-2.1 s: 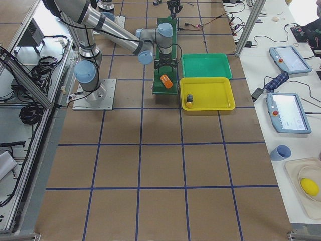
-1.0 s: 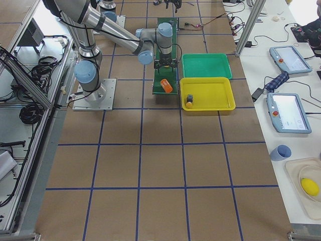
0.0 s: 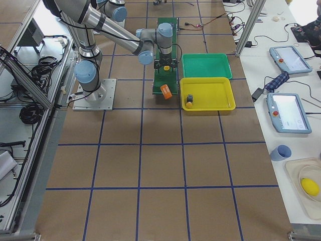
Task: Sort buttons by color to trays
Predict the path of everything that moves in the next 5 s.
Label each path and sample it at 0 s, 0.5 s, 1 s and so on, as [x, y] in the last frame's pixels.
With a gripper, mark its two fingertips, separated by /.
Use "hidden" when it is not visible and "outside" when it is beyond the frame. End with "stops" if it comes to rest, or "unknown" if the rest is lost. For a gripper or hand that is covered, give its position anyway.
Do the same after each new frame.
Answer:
orange cylinder with white print: [166, 91] [171, 102] [175, 113] stops
yellow push button: [167, 66] [166, 68] [166, 70] [166, 71] [172, 75] [181, 79] [187, 84] [193, 88] stops
green push button: hidden hidden hidden hidden hidden [170, 6] [170, 11] [170, 19] [171, 21] stops
robot's left gripper: [159, 2]/[164, 6] [156, 2]/[161, 6] [154, 3]/[158, 7] [155, 5]/[157, 7] [160, 3]/[162, 4] [167, 7]/[170, 8] [169, 16]/[172, 17] [168, 22]/[172, 23] [166, 20]/[173, 23] [164, 9]/[172, 14] outside/[166, 0]
robot's right gripper: [159, 73]/[172, 72] [159, 73]/[172, 72] [159, 73]/[172, 72] [161, 73]/[170, 73] [165, 73]/[171, 72] [177, 79]/[182, 78] [188, 84]/[194, 85] [186, 84]/[196, 85] [177, 78]/[191, 80] [162, 78]/[175, 79] [159, 79]/[172, 79]

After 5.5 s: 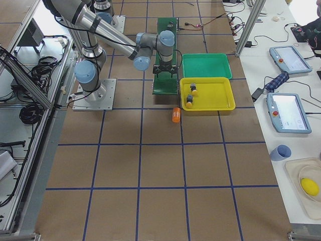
plain orange cylinder: hidden hidden hidden hidden hidden hidden [166, 71] [166, 74] [166, 75] [165, 77] [165, 78]

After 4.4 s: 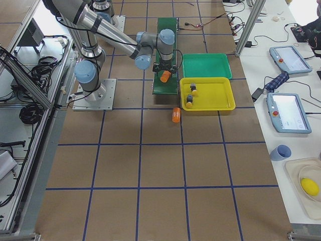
plain orange cylinder: [166, 76] [165, 78] [165, 79] [165, 81] [165, 83] [165, 84] [165, 86] [164, 90] [160, 105] [158, 112] [157, 112]
green push button: hidden hidden hidden hidden hidden hidden [166, 68] [165, 69] [164, 70] [167, 69] [175, 66]
robot's right gripper: [158, 76]/[171, 77] [158, 76]/[171, 77] [158, 76]/[171, 77] [158, 76]/[171, 77] [158, 76]/[171, 77] [158, 76]/[171, 77] [158, 75]/[171, 76] [158, 73]/[171, 74] [158, 73]/[171, 74] [162, 74]/[168, 74] [166, 72]/[171, 72]

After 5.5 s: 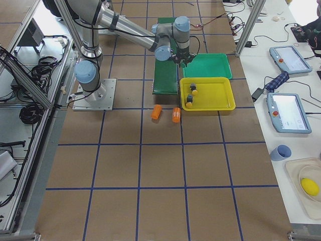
green push button: [183, 63] [188, 66] [193, 68] [195, 69] stops
green push button: hidden hidden [170, 60] [170, 61] [170, 63] [170, 65] [170, 67] [169, 69] [169, 70] [169, 72] [171, 70]
robot's right gripper: [180, 67]/[186, 67] [186, 65]/[192, 64] [183, 64]/[195, 63] [177, 65]/[189, 64] [166, 71]/[178, 70] [161, 74]/[174, 73] [160, 74]/[173, 74] [160, 74]/[173, 74] [161, 74]/[174, 74] [161, 74]/[174, 74] [164, 75]/[171, 75]

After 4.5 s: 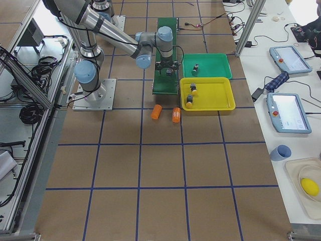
green push button: [169, 72] [172, 70] [174, 68] [184, 61] [188, 60] stops
robot's right gripper: [161, 74]/[174, 74] [164, 75]/[171, 75] [170, 72]/[176, 72] [183, 65]/[188, 64] [186, 57]/[192, 56] [185, 57]/[193, 55] [181, 54]/[194, 52] [168, 42]/[182, 41] [160, 34]/[175, 34] [163, 33]/[175, 38] [168, 28]/[170, 38]

